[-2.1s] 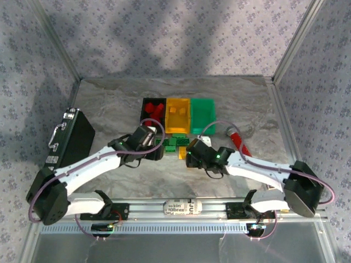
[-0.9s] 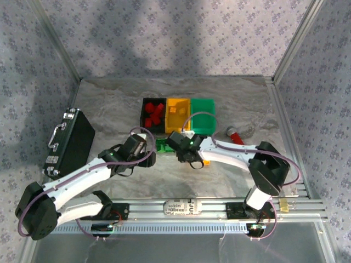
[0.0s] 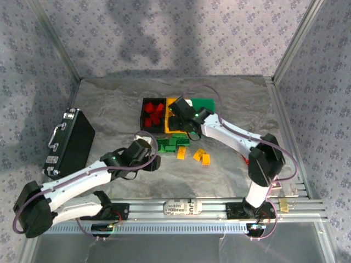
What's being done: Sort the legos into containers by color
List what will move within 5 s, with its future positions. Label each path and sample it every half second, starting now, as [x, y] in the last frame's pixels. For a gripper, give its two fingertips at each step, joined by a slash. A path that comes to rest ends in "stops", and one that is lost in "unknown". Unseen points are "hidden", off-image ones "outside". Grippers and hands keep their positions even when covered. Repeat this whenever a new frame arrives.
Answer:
long yellow lego: [182, 153] hidden hidden hidden hidden hidden hidden hidden hidden [178, 110] [178, 110]
robot's left gripper: [145, 158]/[158, 160] [168, 154]/[181, 158] [176, 155]/[189, 159] [177, 155]/[188, 160] [180, 154]/[188, 157] [180, 153]/[185, 155] [176, 140]/[181, 142] [169, 118]/[183, 121] [160, 132]/[173, 136] [150, 149]/[162, 151] [143, 156]/[155, 158]
robot's right gripper: [174, 124]/[190, 123] [200, 135]/[214, 137] [211, 140]/[225, 144] [213, 143]/[226, 147] [213, 143]/[225, 147] [213, 143]/[226, 147] [215, 144]/[227, 148] [216, 145]/[228, 149] [214, 154]/[228, 158] [205, 158]/[217, 160] [201, 157]/[211, 158]

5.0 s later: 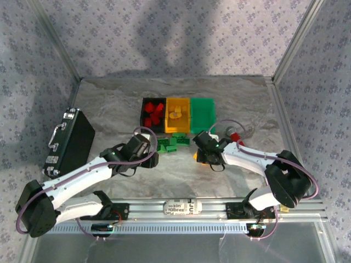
chunky yellow lego: [206, 159] hidden hidden [179, 119] [179, 120] [179, 120] [179, 120] [179, 120] hidden [179, 120] [179, 120]
robot's left gripper: [143, 156]/[155, 158] [143, 157]/[155, 158] [141, 158]/[152, 160] [137, 163]/[148, 163] [137, 164]/[149, 164] [139, 164]/[150, 165] [140, 164]/[151, 165] [140, 164]/[151, 165] [139, 164]/[150, 165] [137, 164]/[149, 164] [142, 162]/[155, 164]
robot's right gripper: [201, 157]/[211, 158] [204, 158]/[210, 158] [192, 135]/[199, 135] [177, 114]/[185, 115] [178, 126]/[193, 126] [190, 144]/[206, 145] [193, 150]/[206, 153] [196, 154]/[202, 155] [184, 130]/[191, 130] [179, 113]/[192, 114] [189, 132]/[201, 133]

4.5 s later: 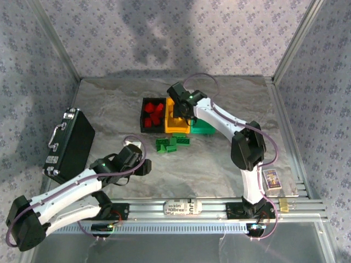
small green lego: [161, 149] [161, 149] [161, 149] hidden hidden hidden hidden hidden hidden [196, 120] [196, 120]
robot's left gripper: [137, 164]/[149, 164] [142, 162]/[156, 164] [151, 154]/[163, 154] [154, 151]/[165, 151] [156, 149]/[165, 150] [159, 148]/[166, 149] [178, 126]/[185, 128] [195, 117]/[201, 119] [190, 113]/[204, 118] [168, 130]/[183, 135] [143, 152]/[159, 155]
robot's right gripper: [179, 114]/[192, 114] [189, 133]/[201, 133] [195, 142]/[207, 143] [198, 144]/[209, 145] [201, 144]/[212, 145] [205, 144]/[216, 147] [218, 146]/[229, 150] [223, 149]/[233, 153] [221, 150]/[231, 154] [207, 153]/[220, 156] [180, 147]/[195, 148]

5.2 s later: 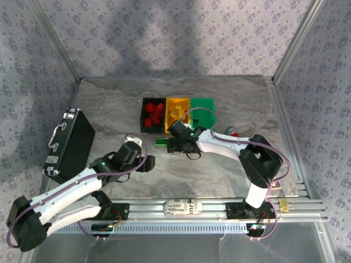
short green lego: hidden [174, 148] [174, 148] hidden hidden hidden [202, 117] hidden hidden hidden [202, 118]
robot's left gripper: [136, 157]/[152, 159] [128, 169]/[144, 169] [127, 171]/[143, 170] [126, 172]/[142, 172] [127, 173]/[143, 172] [130, 171]/[145, 171] [133, 168]/[148, 168] [145, 156]/[162, 157] [152, 146]/[167, 148] [156, 142]/[170, 144] [159, 139]/[168, 141]
robot's right gripper: [172, 147]/[189, 148] [165, 148]/[183, 148] [165, 149]/[182, 148] [170, 148]/[180, 148] [175, 143]/[184, 143] [201, 123]/[210, 125] [196, 110]/[213, 113] [199, 130]/[217, 132] [212, 139]/[229, 144] [213, 141]/[230, 146] [214, 142]/[230, 147]

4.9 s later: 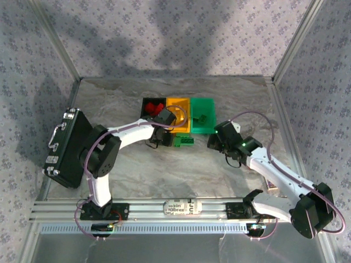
robot's left gripper: [159, 141]/[168, 142] [175, 117]/[185, 119] [194, 114]/[203, 117] [187, 114]/[201, 118] [158, 141]/[174, 146] [141, 160]/[156, 162] [137, 166]/[152, 167] stops
robot's right gripper: [213, 141]/[230, 146] [214, 149]/[230, 154] [213, 153]/[229, 158] [211, 153]/[227, 158] [194, 145]/[212, 146] [183, 143]/[199, 137] [181, 141]/[194, 134] [184, 148]/[195, 139] [183, 149]/[193, 139] [182, 151]/[187, 145] [191, 137]/[194, 134]

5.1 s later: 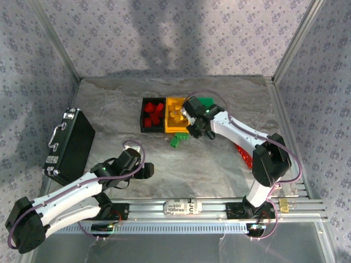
chunky green lego: [174, 142] [174, 142] [174, 142] [174, 142] [174, 142] hidden hidden hidden [197, 121] [197, 121] hidden
robot's left gripper: [136, 168]/[151, 168] [138, 169]/[153, 170] [139, 167]/[154, 168] [151, 157]/[167, 160] [167, 140]/[181, 145] [172, 140]/[180, 143] [184, 133]/[188, 135] [200, 113]/[204, 115] [190, 113]/[202, 118] [169, 114]/[183, 120] [145, 139]/[160, 144]
robot's right gripper: [195, 132]/[200, 129] [200, 113]/[205, 112] [198, 114]/[209, 112] [201, 115]/[215, 113] [204, 132]/[218, 131] [210, 138]/[224, 138] [214, 138]/[227, 139] [217, 139]/[229, 140] [218, 140]/[231, 142] [206, 143]/[223, 145] [189, 139]/[207, 141]

